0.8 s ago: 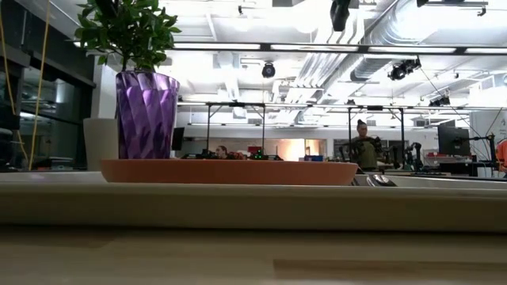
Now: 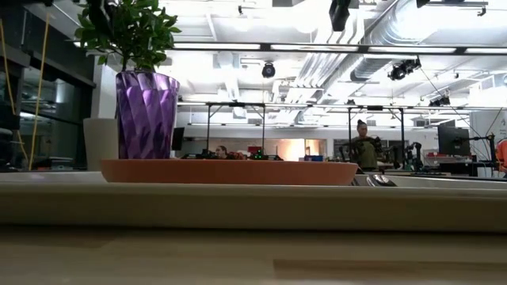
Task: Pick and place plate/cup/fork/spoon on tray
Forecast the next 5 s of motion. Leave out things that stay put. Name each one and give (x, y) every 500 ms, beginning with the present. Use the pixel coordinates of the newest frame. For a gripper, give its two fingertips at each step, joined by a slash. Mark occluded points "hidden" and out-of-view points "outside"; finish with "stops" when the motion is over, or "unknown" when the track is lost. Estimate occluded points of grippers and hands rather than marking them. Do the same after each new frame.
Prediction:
robot's left gripper: outside outside outside (117, 35)/(117, 35) (116, 54)/(116, 54) stops
robot's right gripper: outside outside outside outside outside (396, 5)/(396, 5) (392, 59)/(392, 59) (389, 78)/(389, 78) stops

